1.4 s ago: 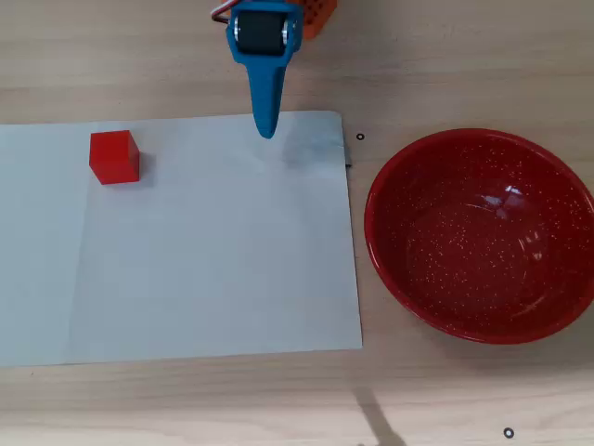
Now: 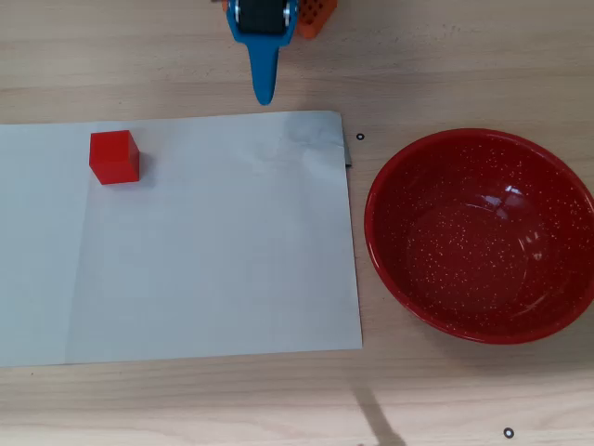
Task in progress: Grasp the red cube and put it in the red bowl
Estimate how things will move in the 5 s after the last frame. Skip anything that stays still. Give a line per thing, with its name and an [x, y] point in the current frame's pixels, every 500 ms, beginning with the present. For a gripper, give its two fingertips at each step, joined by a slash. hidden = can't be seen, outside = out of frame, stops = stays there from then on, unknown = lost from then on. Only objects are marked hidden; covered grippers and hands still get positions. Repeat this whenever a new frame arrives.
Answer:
blue robot gripper: [265, 103]/[266, 99] [209, 100]/[213, 94] [154, 96]/[159, 88] [98, 93]/[106, 82] [89, 143]/[93, 87] [108, 184]/[110, 102] [118, 209]/[119, 118] [116, 215]/[115, 124] [113, 217]/[112, 127] [116, 205]/[111, 128] [116, 184]/[110, 128]

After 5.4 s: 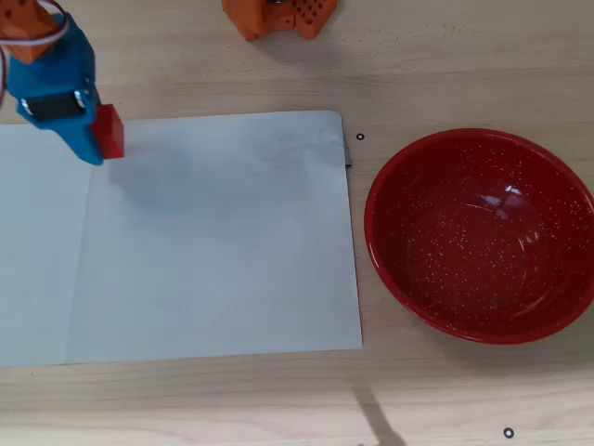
red cube: [97, 133] [99, 125] [239, 124] [324, 174] [409, 225] [494, 276] stops
blue robot gripper: [97, 164]/[94, 114] [98, 161]/[98, 105] [241, 163]/[239, 106] [340, 176]/[316, 125] [439, 190]/[394, 144] [537, 203]/[471, 163] [410, 105]/[389, 89] [340, 86]/[337, 78] [307, 120]/[306, 109] [281, 147]/[281, 134] [281, 142]/[281, 132]

